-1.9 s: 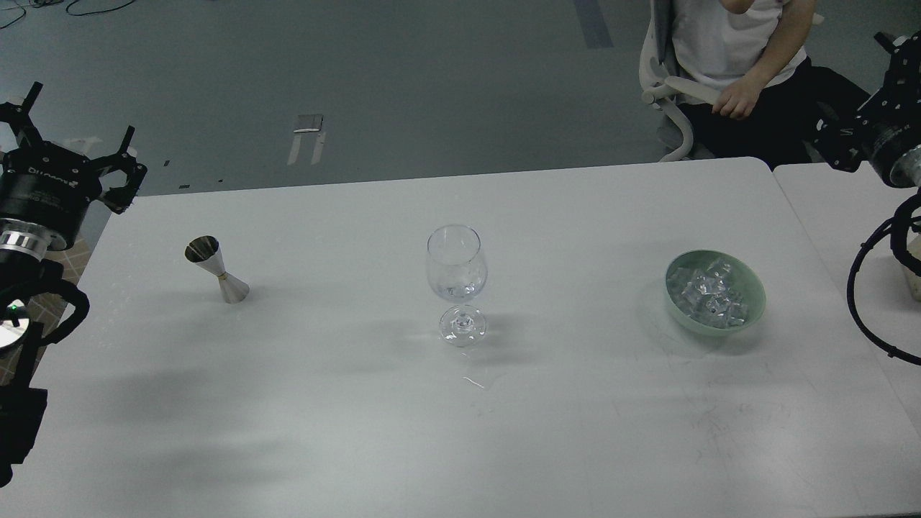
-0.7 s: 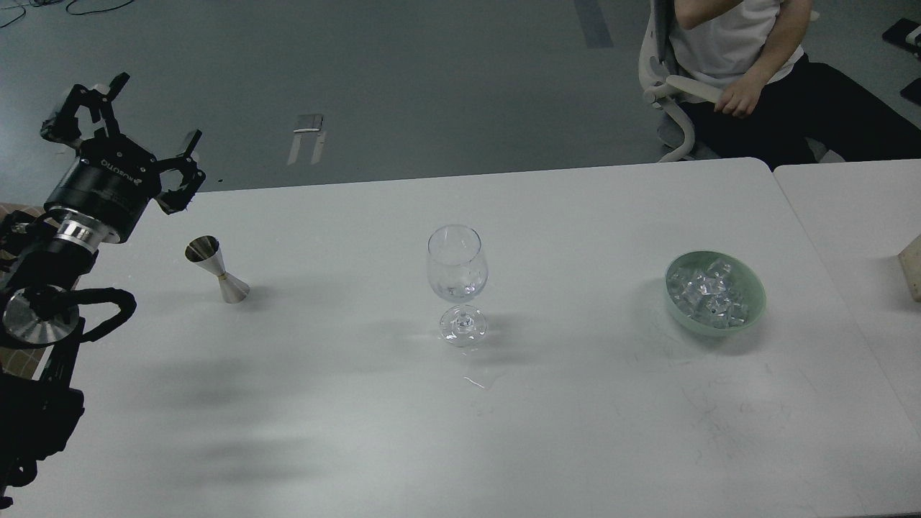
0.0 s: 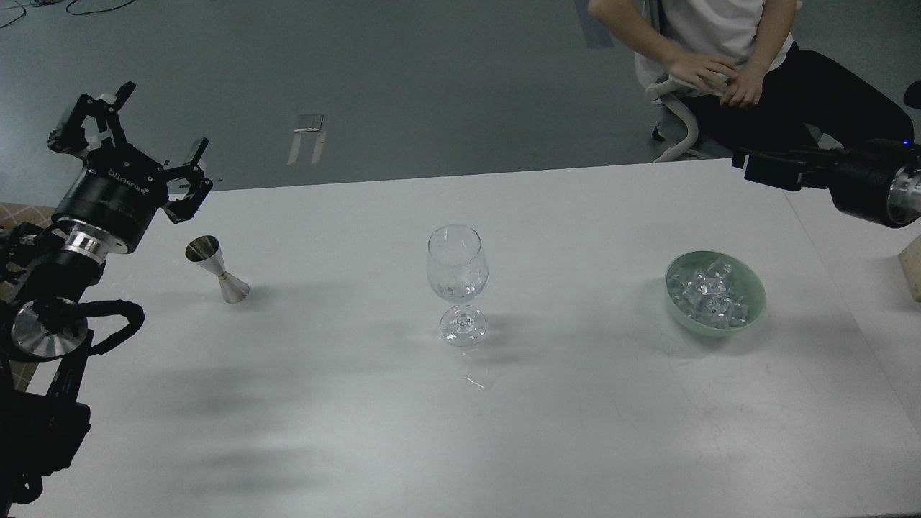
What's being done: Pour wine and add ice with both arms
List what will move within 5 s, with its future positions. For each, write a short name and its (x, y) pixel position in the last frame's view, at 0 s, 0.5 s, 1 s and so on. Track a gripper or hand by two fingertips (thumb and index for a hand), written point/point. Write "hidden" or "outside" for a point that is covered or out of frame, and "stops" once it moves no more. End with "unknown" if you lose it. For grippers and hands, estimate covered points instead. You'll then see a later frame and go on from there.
clear ice cube: (711, 298) (711, 298) (708, 297) (702, 295) (700, 295) (697, 297) (695, 299) (694, 297) (696, 292) stops
right robot hand: (747, 170)/(734, 160) (721, 259)/(712, 247) (699, 289)/(692, 278) (690, 297)/(683, 284) (692, 301)/(685, 288) (692, 306)/(685, 292) (692, 310)/(685, 296) (692, 310)/(685, 296) (695, 305)/(688, 290) (695, 299)/(688, 285) (692, 298)/(684, 284)
human hand on the left: (735, 66)/(728, 86) (722, 78)/(720, 96) (714, 84)/(708, 104) stops
robot's right gripper: (734, 166)/(790, 163) (718, 249)/(770, 241) (692, 287)/(724, 282) (685, 287)/(719, 281) (688, 297)/(721, 291) (697, 298)/(719, 294) (689, 307)/(710, 303) (684, 302)/(705, 298) (689, 299)/(712, 295) (691, 290)/(715, 287) (687, 292)/(708, 289)

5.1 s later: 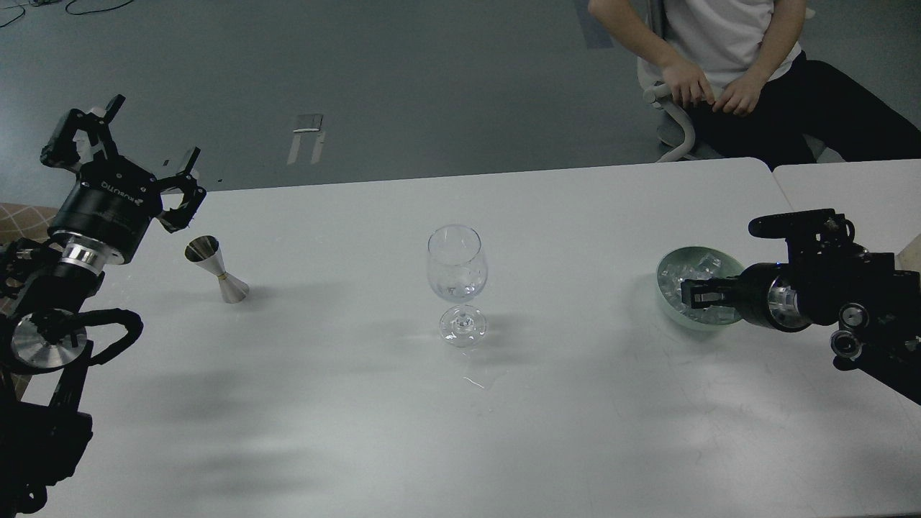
clear ice cube: (692, 286) (697, 270) (669, 219) (543, 181) (440, 193) (433, 203) (440, 213) stops
left robot hand: (197, 148)/(122, 96) (195, 145)/(120, 93) (192, 142)/(116, 90) (187, 139)/(109, 85) (176, 135)/(95, 80) (167, 134)/(87, 79) (164, 134)/(82, 80) (164, 135)/(82, 82) (162, 134)/(79, 80) stops
right robot hand: (691, 298)/(684, 283) (695, 284)/(688, 271) (668, 232)/(658, 222) (545, 194)/(530, 186) (445, 207)/(427, 199) (436, 216)/(420, 209) (443, 226)/(427, 219) stops
human hand on the left: (711, 85)/(707, 105) (711, 85)/(707, 105) (713, 85)/(712, 102) (715, 84)/(719, 98) (715, 84)/(722, 99) (716, 85)/(725, 98) (767, 113)/(752, 128) (835, 147)/(821, 158) (838, 149)/(822, 160) (813, 138)/(795, 151) (798, 131)/(777, 143)
human hand on the right: (719, 94)/(712, 111) (719, 94)/(712, 111) (720, 93)/(713, 110) (721, 93)/(714, 110) (722, 94)/(715, 110) (726, 92)/(718, 107) (781, 120)/(769, 134) outside outside (815, 141)/(803, 155) (808, 136)/(796, 151)
robot's left gripper: (121, 100)/(190, 148) (120, 98)/(190, 146) (114, 93)/(184, 141) (108, 90)/(180, 139) (97, 86)/(170, 135) (86, 85)/(161, 134) (82, 85)/(157, 134) (82, 86)/(157, 135) (81, 87)/(156, 135) (73, 82)/(150, 131) (71, 82)/(149, 131)
robot's right gripper: (690, 291)/(703, 290) (689, 290)/(698, 289) (689, 223)/(698, 221) (518, 179)/(527, 176) (427, 217)/(436, 213) (426, 217)/(436, 213) (432, 228)/(448, 221) (425, 233)/(451, 222) (424, 235)/(454, 223) (430, 233)/(467, 218) (423, 238)/(475, 217)

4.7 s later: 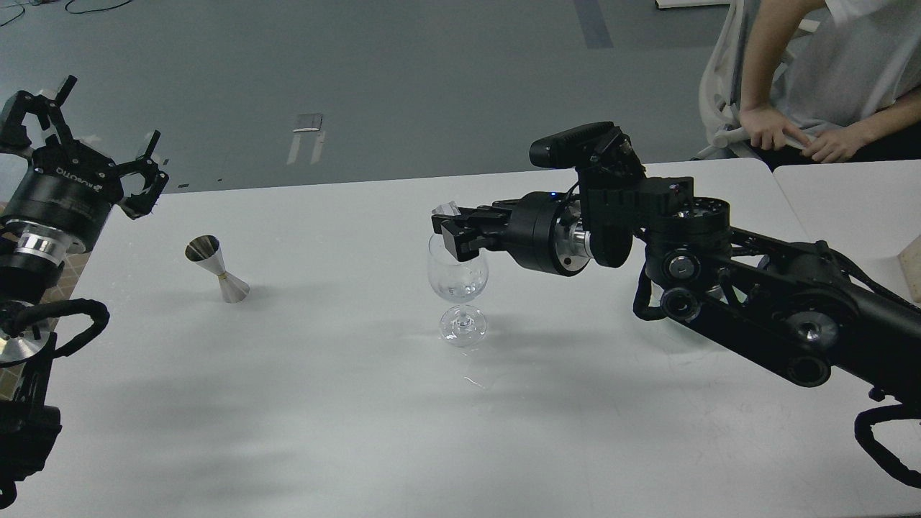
clear ice cube: (446, 213) (443, 214) (446, 213) (442, 212) (445, 219) (451, 248) (456, 276) stops
left robot hand: (157, 131)/(73, 76) (157, 131)/(73, 76) (155, 131)/(71, 76) (151, 128)/(64, 73) (149, 128)/(63, 73) (149, 128)/(62, 73) (148, 128)/(61, 73) (149, 129)/(62, 74) (151, 132)/(65, 77) (150, 132)/(65, 79) (142, 82)/(53, 24)
right robot hand: (449, 226)/(433, 219) (446, 227)/(430, 220) (449, 226)/(433, 219) (445, 225)/(429, 219) (444, 224)/(429, 217) (439, 227)/(424, 217) (433, 230)/(420, 217) (446, 153)/(432, 143) (496, 22)/(480, 11) (679, 36)/(684, 3) (699, 36)/(791, 3)
human hand on the left: (803, 134)/(783, 147) (794, 130)/(773, 141) (776, 118)/(756, 131) (768, 115)/(748, 128) (769, 115)/(748, 128) (769, 115)/(749, 128) (770, 115)/(750, 128) outside outside (767, 113)/(748, 127) (769, 115)/(750, 128)
human hand on the right: (815, 141)/(803, 155) (803, 132)/(792, 148) (783, 121)/(774, 138) (776, 118)/(767, 135) (776, 118)/(767, 135) (776, 118)/(767, 135) (776, 118)/(767, 135) outside outside outside (776, 119)/(767, 135)
robot's left gripper: (72, 82)/(149, 131) (72, 82)/(149, 131) (70, 81)/(148, 130) (64, 80)/(143, 129) (64, 81)/(143, 129) (61, 80)/(140, 129) (60, 79)/(140, 128) (60, 80)/(139, 129) (65, 83)/(144, 131) (64, 90)/(140, 137) (58, 24)/(137, 76)
robot's right gripper: (426, 235)/(472, 217) (421, 239)/(477, 216) (424, 237)/(479, 215) (423, 233)/(463, 217) (420, 236)/(473, 215) (433, 223)/(450, 217) (421, 231)/(475, 210) (409, 189)/(468, 175) outside/(533, 20) outside outside/(703, 41)

